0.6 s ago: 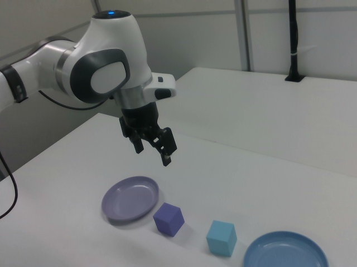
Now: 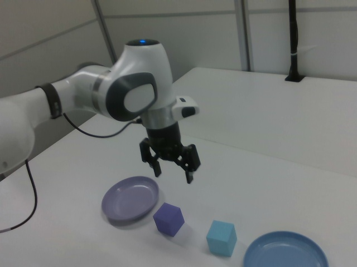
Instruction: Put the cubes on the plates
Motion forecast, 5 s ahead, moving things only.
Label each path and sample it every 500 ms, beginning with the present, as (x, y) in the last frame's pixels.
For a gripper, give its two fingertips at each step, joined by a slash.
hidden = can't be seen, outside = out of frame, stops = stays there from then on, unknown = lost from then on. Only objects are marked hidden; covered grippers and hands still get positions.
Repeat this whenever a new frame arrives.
light blue cube: (221, 239) (221, 239) (221, 239) (224, 234) (229, 222) (246, 230) (266, 241) (286, 253) (288, 254) stops
gripper: (189, 181)/(160, 176) (213, 212)/(183, 206) (234, 238)/(205, 230) (237, 243)/(210, 236) (235, 227)/(218, 221) (282, 247)/(264, 236) (300, 256)/(274, 238) (240, 211)/(213, 198) (183, 203)/(159, 194) (177, 220)/(153, 213) (177, 227)/(160, 221)

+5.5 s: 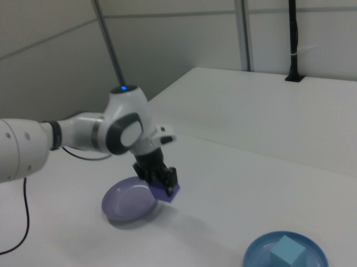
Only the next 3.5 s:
purple cube: (164, 187) (140, 183) (132, 184) (135, 188) stops
gripper: (171, 196)/(156, 192) (138, 179)/(124, 177) (139, 184)/(118, 180) (132, 159)/(111, 155) (157, 173)/(136, 160) (164, 175)/(143, 162) (173, 168)/(151, 156) (175, 165)/(153, 153)

